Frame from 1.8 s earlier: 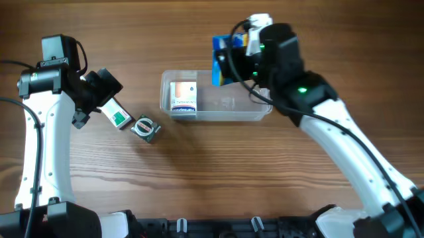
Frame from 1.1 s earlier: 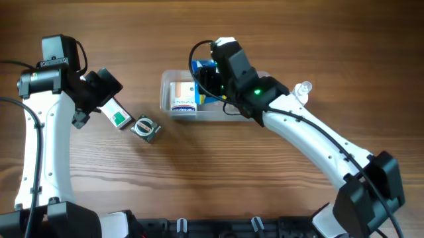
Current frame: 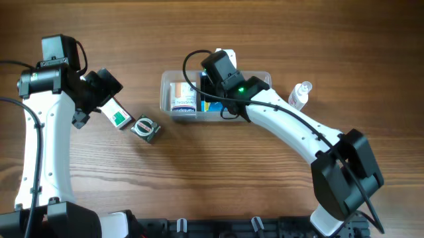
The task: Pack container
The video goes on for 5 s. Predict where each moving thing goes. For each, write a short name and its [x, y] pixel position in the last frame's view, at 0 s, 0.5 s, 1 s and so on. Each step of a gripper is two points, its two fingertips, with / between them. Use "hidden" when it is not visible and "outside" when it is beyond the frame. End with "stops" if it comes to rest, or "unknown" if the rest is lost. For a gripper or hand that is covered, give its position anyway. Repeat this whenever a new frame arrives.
blue box: [214, 92] [214, 93] [212, 90] [211, 88] [211, 88] [211, 89] [211, 91] [211, 96] [211, 102] stops
right gripper: [202, 89]/[227, 89] [202, 91]/[227, 90] [202, 91]/[227, 90] [202, 89]/[227, 88] [201, 83]/[226, 82] [199, 79]/[224, 79] [199, 82]/[224, 81] [202, 85]/[227, 83] [207, 88]/[232, 85] [224, 91]/[250, 88] [229, 114]/[256, 109]

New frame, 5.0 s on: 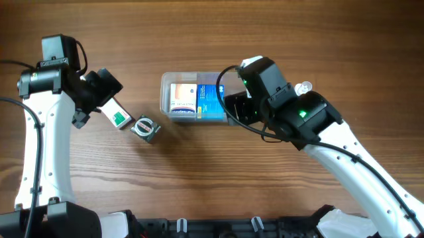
white and green Panadol box: [113, 110] [113, 110] [113, 110] [113, 110] [113, 110] [113, 110] [113, 110] [111, 107] [101, 89] [111, 67] [182, 75]
left gripper: [114, 88]/[86, 120] [113, 82]/[86, 114] [117, 94]/[89, 124] [125, 105]/[101, 132] [127, 108]/[105, 133] [124, 107]/[106, 129] [122, 106]/[107, 125] [118, 102]/[106, 117] [111, 86]/[97, 100] [120, 67]/[110, 80] [180, 68]/[178, 83]
right gripper: [229, 114]/[256, 109] [239, 114]/[266, 111] [268, 102]/[296, 102] [270, 103]/[298, 103] [270, 103]/[298, 103] [271, 104]/[298, 104] [271, 105]/[299, 105] [271, 106]/[299, 106] [271, 104]/[298, 104] [270, 103]/[298, 103] [270, 101]/[297, 101]

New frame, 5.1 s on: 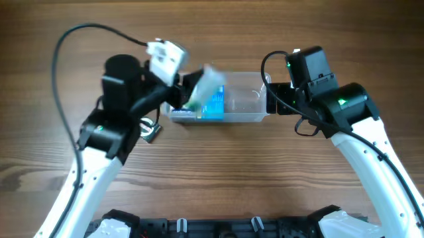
white and green Panadol box: [205, 87] [253, 90] [253, 90] [253, 90] [253, 90] [253, 90] [253, 90] [250, 93] [243, 99] stops
left gripper: [199, 75]/[198, 92] [203, 78]/[189, 100] [191, 82]/[187, 104] [143, 75]/[148, 93] [107, 83]/[111, 100] [89, 92]/[83, 109] stops
right gripper: [270, 101]/[297, 101] [270, 102]/[297, 102] [258, 103]/[286, 103] [248, 94]/[272, 92] [249, 89]/[272, 87] [249, 89]/[271, 87] [251, 89]/[270, 87] [252, 89]/[269, 87] [251, 91]/[268, 89] [250, 93]/[267, 91] [245, 100]/[262, 97]

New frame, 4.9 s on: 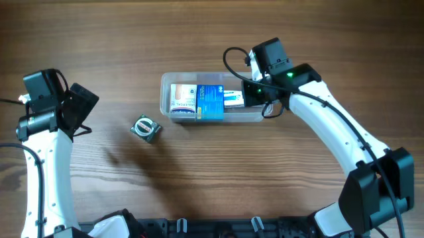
small white bottle: hidden [299, 96] [299, 96] [299, 96] [299, 96] [299, 96] [299, 96] [299, 96] [302, 97] [293, 81] [259, 79]
right gripper: [246, 99]/[264, 96] [237, 104]/[254, 101] [233, 105]/[249, 102] [233, 104]/[248, 102] [244, 96]/[262, 94] [284, 91]/[309, 91] [285, 92]/[311, 92] [291, 92]/[309, 93] [295, 91]/[309, 93] [290, 75]/[305, 78] [257, 75]/[272, 78]

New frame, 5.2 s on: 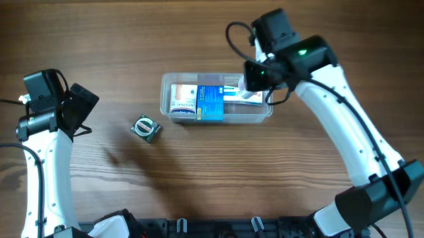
small white bottle: [251, 83] [254, 89] [257, 96] [260, 102] [258, 103] [258, 103] [257, 103] [257, 103] [257, 103] [255, 103] [250, 101]
right gripper: [247, 80]/[262, 83] [248, 86]/[263, 88] [249, 92]/[265, 94] [250, 99]/[266, 100] [249, 100]/[265, 101] [249, 101]/[265, 101] [249, 103]/[264, 99] [250, 106]/[264, 98] [251, 107]/[264, 98] [251, 107]/[262, 97] [250, 107]/[258, 95]

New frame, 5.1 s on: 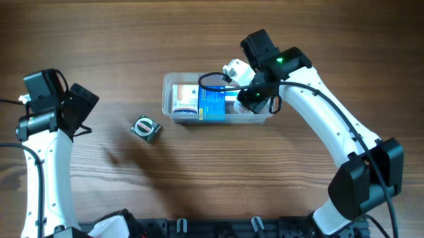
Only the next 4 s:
small white bottle: [249, 101] [246, 102] [245, 101] [244, 101] [243, 101] [240, 103] stops
right gripper: [250, 107]/[256, 95] [248, 108]/[254, 95] [244, 104]/[254, 97] [241, 100]/[254, 98] [238, 97]/[253, 100] [233, 101]/[248, 103] stops

